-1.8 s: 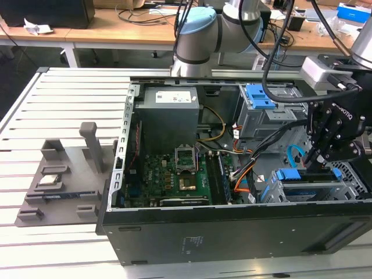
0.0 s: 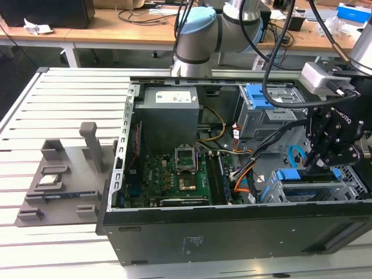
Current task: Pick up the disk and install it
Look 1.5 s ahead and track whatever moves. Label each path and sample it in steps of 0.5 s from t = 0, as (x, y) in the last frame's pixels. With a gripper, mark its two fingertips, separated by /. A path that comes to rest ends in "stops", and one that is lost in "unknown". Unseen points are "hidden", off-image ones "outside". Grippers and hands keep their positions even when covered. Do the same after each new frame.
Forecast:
black robot gripper: (307, 173)/(305, 167) (311, 168)/(308, 162) (318, 158)/(314, 152) (324, 146)/(320, 140)

